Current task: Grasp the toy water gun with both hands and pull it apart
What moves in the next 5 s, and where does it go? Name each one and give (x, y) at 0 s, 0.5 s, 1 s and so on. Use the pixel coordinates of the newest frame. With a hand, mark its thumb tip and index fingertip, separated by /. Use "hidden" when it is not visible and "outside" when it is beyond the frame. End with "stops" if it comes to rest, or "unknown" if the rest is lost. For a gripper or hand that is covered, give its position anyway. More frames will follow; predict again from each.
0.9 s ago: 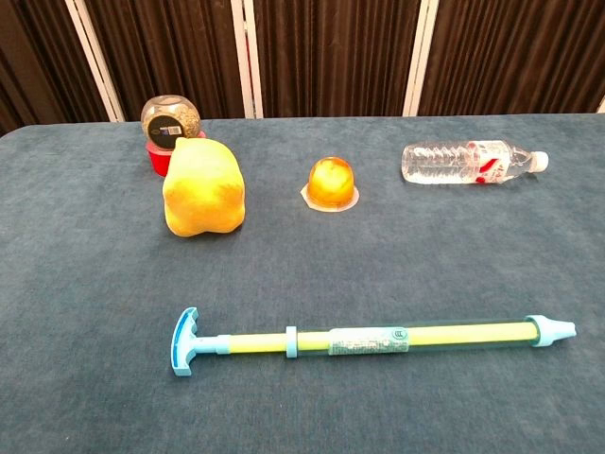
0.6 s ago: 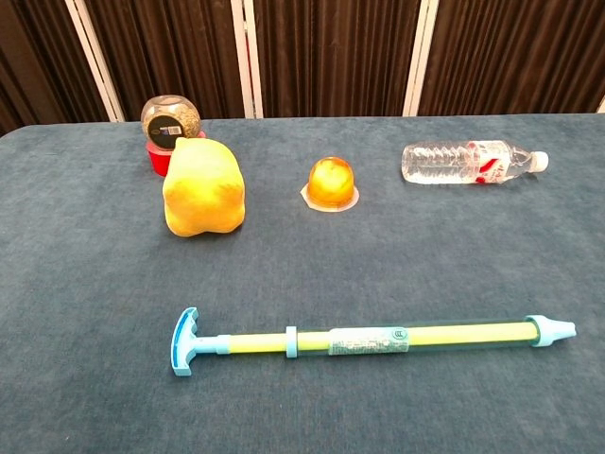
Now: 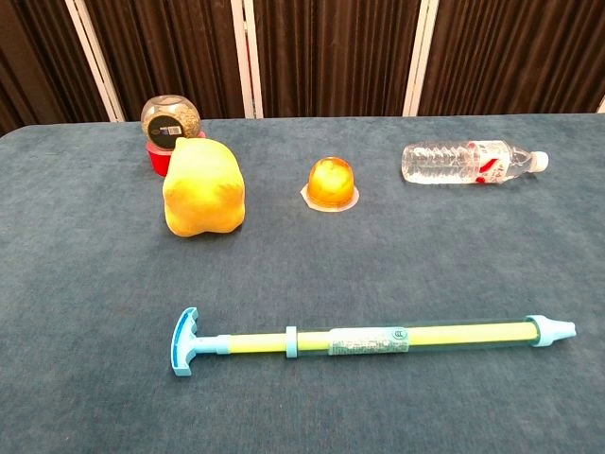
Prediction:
blue and green toy water gun: (373, 340) (373, 340) (373, 340) (373, 340) (373, 340) (373, 340) (374, 346) (351, 337) (359, 320) (366, 310) (369, 304)
left robot hand: outside outside (0, 326)/(61, 240) (101, 348)/(146, 274) (181, 361)/(212, 299) (211, 368)/(231, 320) (219, 376)/(223, 344) (201, 358)/(199, 337) (213, 347)/(216, 323) (225, 334)/(226, 312) (231, 321)/(230, 300)
right robot hand: outside outside outside outside outside outside outside outside outside (603, 355)/(585, 270) (583, 351)/(555, 272)

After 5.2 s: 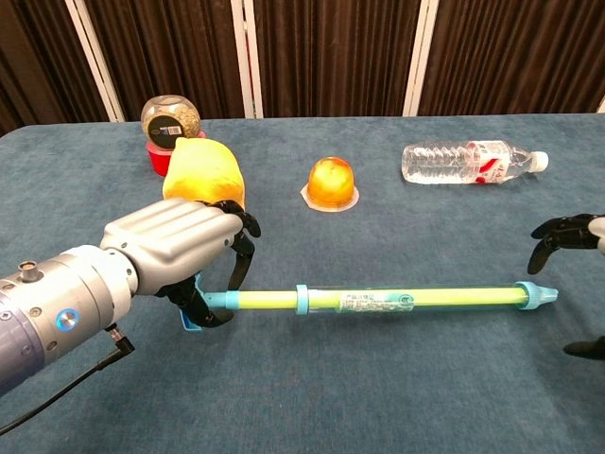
blue and green toy water gun: (370, 301) (367, 298) (366, 299) (367, 297) (367, 274) (380, 241) (395, 221) (413, 204) (425, 194) (434, 189) (442, 190)
left robot hand: (232, 314)/(231, 294) (231, 310)/(228, 291) (228, 308)/(226, 289) (226, 303)/(223, 284) (218, 288)/(210, 269) (208, 261)/(196, 245) (193, 249)/(181, 231) (177, 236)/(166, 217) (164, 226)/(153, 208) (158, 224)/(147, 206) (153, 228)/(147, 202)
right robot hand: (565, 349)/(531, 272) (524, 327)/(506, 272) (520, 324)/(511, 284) (515, 316)/(513, 289) (516, 287)/(516, 260) (544, 246)/(545, 220) (564, 231)/(567, 203) outside outside outside outside

